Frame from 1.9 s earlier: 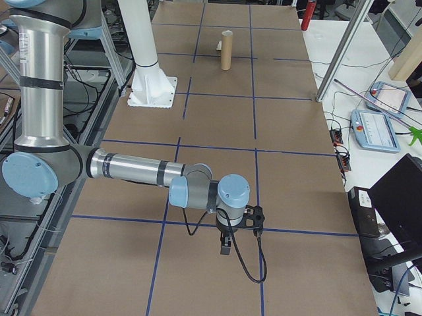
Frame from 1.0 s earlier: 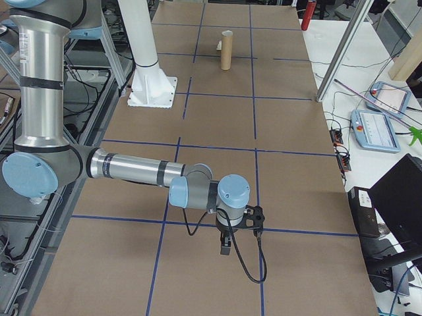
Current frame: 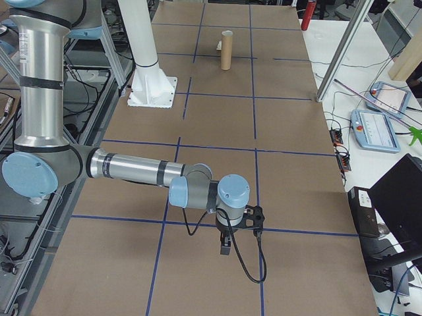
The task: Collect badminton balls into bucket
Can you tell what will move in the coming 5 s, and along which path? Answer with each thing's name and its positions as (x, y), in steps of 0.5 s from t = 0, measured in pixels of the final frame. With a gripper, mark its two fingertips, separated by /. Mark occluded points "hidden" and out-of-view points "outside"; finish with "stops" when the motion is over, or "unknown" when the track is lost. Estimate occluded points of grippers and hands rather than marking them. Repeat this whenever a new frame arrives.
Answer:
right gripper (far arm): outside (239, 16)/(241, 14) (233, 23)/(237, 21) (225, 30)/(232, 27) (218, 37)/(228, 34) (216, 41)/(226, 38) (216, 42)/(226, 40) (216, 44)/(226, 41) (218, 43)/(224, 42) stops

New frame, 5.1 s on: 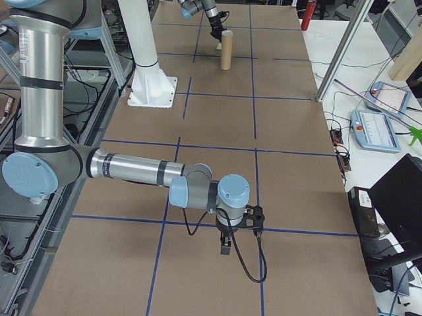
white shuttlecock: (220, 45) (219, 42) (217, 38) (220, 29) (223, 19) (227, 13) (231, 12) (230, 17) (228, 21) (227, 25) (227, 29)
right gripper (far arm): (220, 42)/(222, 41) (219, 40)/(221, 39) (218, 37)/(220, 36) (220, 28)/(222, 27) (223, 18)/(225, 18) (227, 12)/(228, 11) (232, 12)/(233, 11) (230, 17)/(232, 15) (229, 22)/(230, 20) (228, 24)/(230, 22) (227, 26)/(230, 22)

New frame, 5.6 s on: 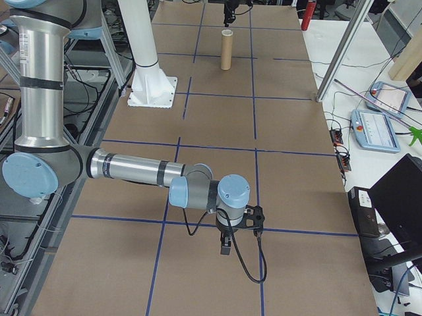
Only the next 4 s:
right gripper (far arm): (226, 27)/(230, 23) (232, 21)/(234, 18) (237, 15)/(237, 13) outside outside outside outside outside outside

